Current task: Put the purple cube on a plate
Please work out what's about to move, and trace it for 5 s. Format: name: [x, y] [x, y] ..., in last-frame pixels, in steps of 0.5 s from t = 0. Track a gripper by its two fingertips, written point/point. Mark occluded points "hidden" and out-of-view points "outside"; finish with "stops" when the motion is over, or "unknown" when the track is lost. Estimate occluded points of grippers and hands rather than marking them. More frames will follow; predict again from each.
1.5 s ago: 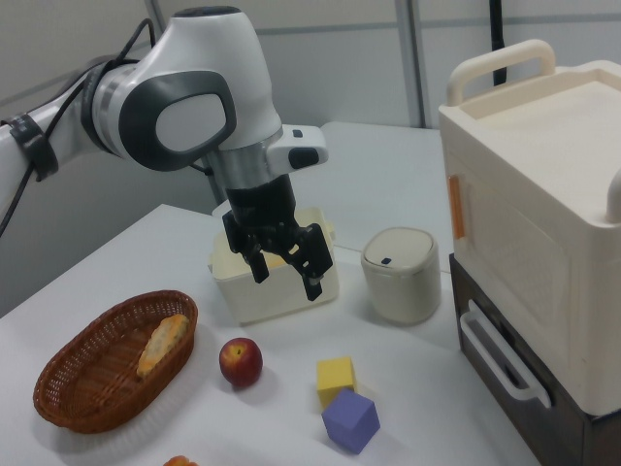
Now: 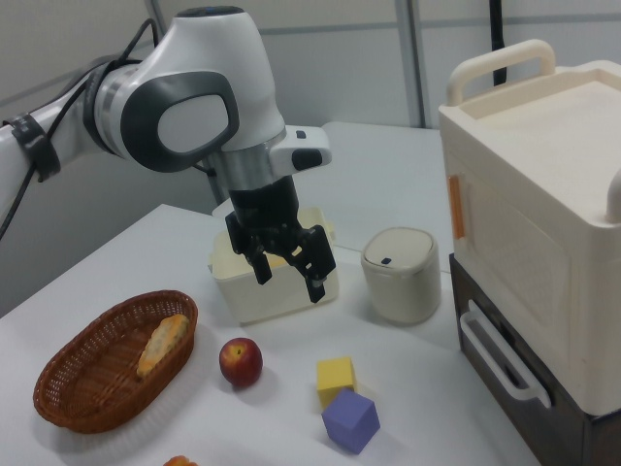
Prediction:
purple cube: [351, 420] [351, 420] [351, 420] [351, 420] [351, 420] [351, 420] [351, 420] [357, 423] [363, 426] [370, 430] [380, 437]
gripper: [317, 298]/[269, 282] [320, 299]/[271, 282] [320, 299]/[271, 282] [320, 299]/[271, 283] [327, 319]/[278, 302] [335, 377]/[289, 358] [350, 405]/[305, 387] [364, 424]/[318, 408] [379, 431]/[334, 415] [381, 441]/[351, 431] [390, 422]/[360, 412]

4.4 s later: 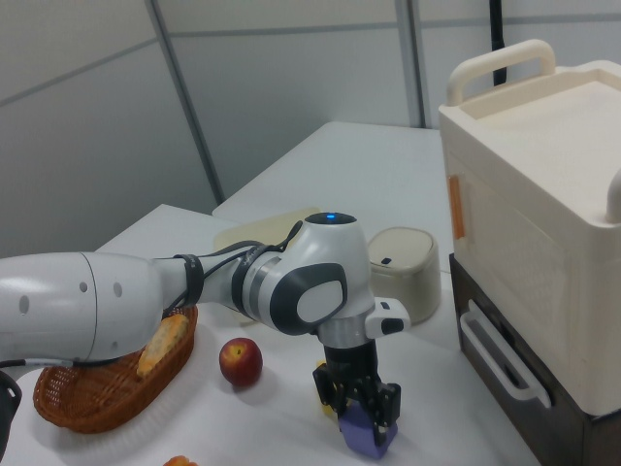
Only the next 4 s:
purple cube: [368, 428] [378, 435] [388, 443] [395, 448] hidden hidden hidden hidden hidden
gripper: [380, 442]/[349, 430] [387, 422]/[357, 412] [412, 445]/[378, 432] outside outside outside outside [430, 456]/[371, 431] [348, 338]/[294, 324]

